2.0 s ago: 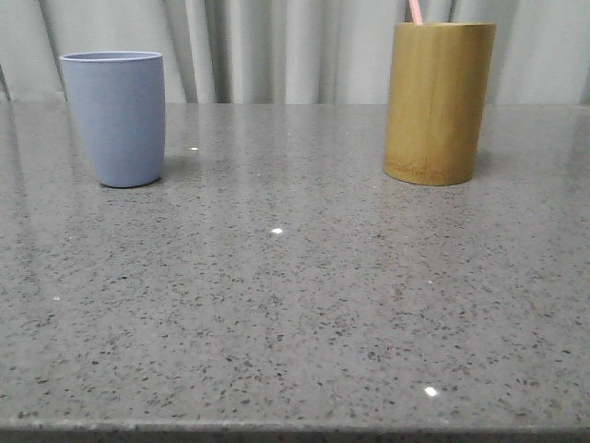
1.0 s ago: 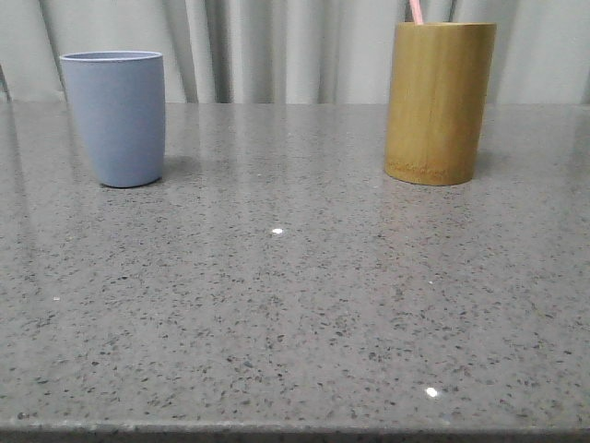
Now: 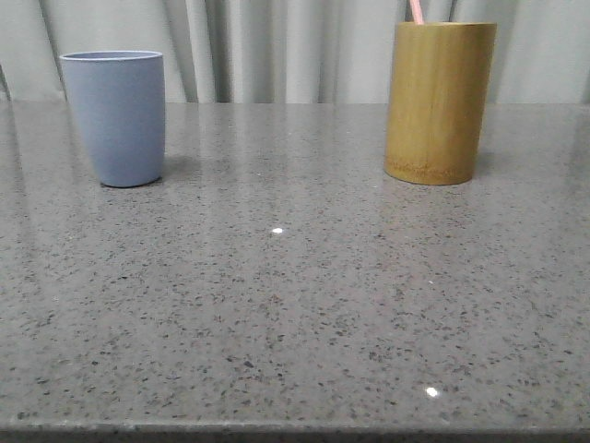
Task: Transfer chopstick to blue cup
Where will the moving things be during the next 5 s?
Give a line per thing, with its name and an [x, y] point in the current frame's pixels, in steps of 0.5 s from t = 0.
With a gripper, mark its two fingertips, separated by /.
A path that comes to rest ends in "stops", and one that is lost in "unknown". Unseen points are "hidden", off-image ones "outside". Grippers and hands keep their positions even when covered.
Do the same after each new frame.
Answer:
blue cup: [117, 118] [117, 118] [117, 118] [117, 118] [117, 118] [114, 117] [133, 93] [258, 92] [284, 111] [278, 113] [277, 114]
left gripper: outside outside outside outside [45, 47]/[96, 43] [63, 102]/[88, 95] [75, 63]/[100, 64] [207, 69]/[231, 69] [234, 101]/[262, 96] [221, 59]/[270, 54] [201, 7]/[252, 2]

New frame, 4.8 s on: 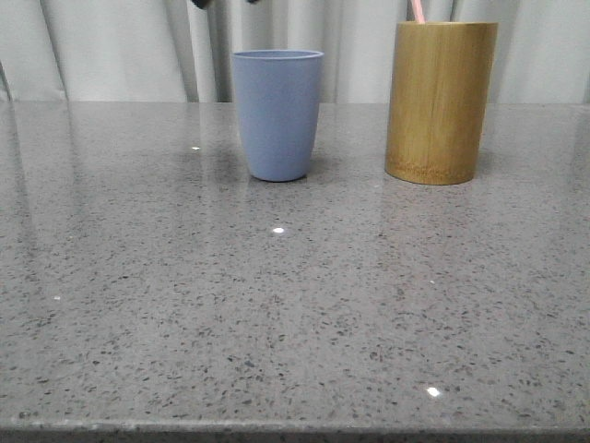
pink chopstick: [423, 41] [423, 41] [423, 41] [423, 41] [423, 41] [423, 41] [420, 39] [427, 14] hidden [277, 20] [264, 38]

